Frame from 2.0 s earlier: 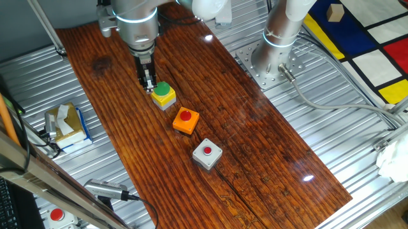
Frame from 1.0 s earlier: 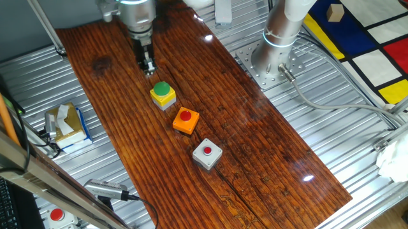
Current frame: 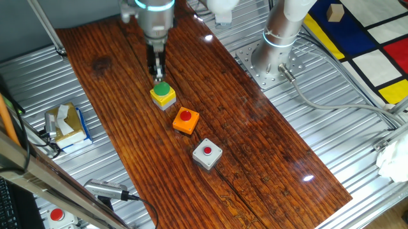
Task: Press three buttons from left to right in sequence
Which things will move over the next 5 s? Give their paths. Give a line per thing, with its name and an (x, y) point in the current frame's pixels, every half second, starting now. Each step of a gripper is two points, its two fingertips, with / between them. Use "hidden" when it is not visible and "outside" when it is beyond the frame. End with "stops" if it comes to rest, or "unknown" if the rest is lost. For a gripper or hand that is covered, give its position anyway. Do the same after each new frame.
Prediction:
gripper: (156, 84)/(156, 84) (156, 89)/(156, 89) (156, 89)/(156, 89) (156, 89)/(156, 89) (156, 88)/(156, 88) (156, 88)/(156, 88) (156, 89)/(156, 89) (156, 89)/(156, 89) (157, 89)/(157, 89) (167, 98)/(167, 98) (178, 106)/(177, 106)

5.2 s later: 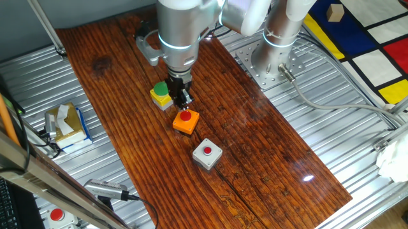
gripper: (179, 108)/(178, 106) (183, 112)/(176, 102) (182, 111)/(173, 100) (182, 112)/(172, 101) (182, 114)/(172, 103) (182, 115)/(172, 104) (181, 116)/(172, 105) (181, 116)/(172, 105) (181, 116)/(172, 105) (180, 116)/(171, 105) (184, 106)/(173, 95)

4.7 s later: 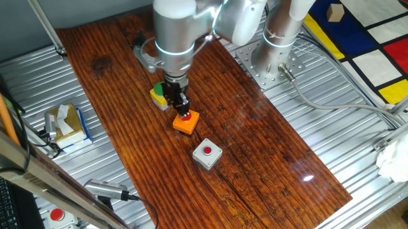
gripper: (180, 116)/(170, 105) (183, 106)/(173, 95) (182, 114)/(173, 101) (182, 125)/(174, 111) (185, 132)/(178, 118) (189, 139)/(182, 125) (193, 144)/(186, 130) stops

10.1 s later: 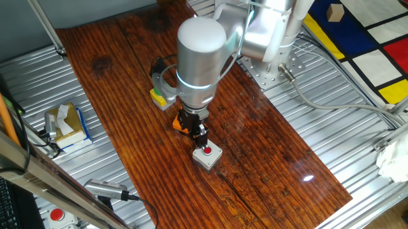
gripper: (198, 147)/(184, 129) (196, 146)/(184, 130) (196, 146)/(185, 131) (196, 146)/(185, 131) (196, 146)/(185, 131) (196, 146)/(185, 131) (196, 130)/(183, 115) (195, 133)/(182, 118) (196, 138)/(184, 121) (197, 148)/(185, 130) (197, 148)/(185, 131)

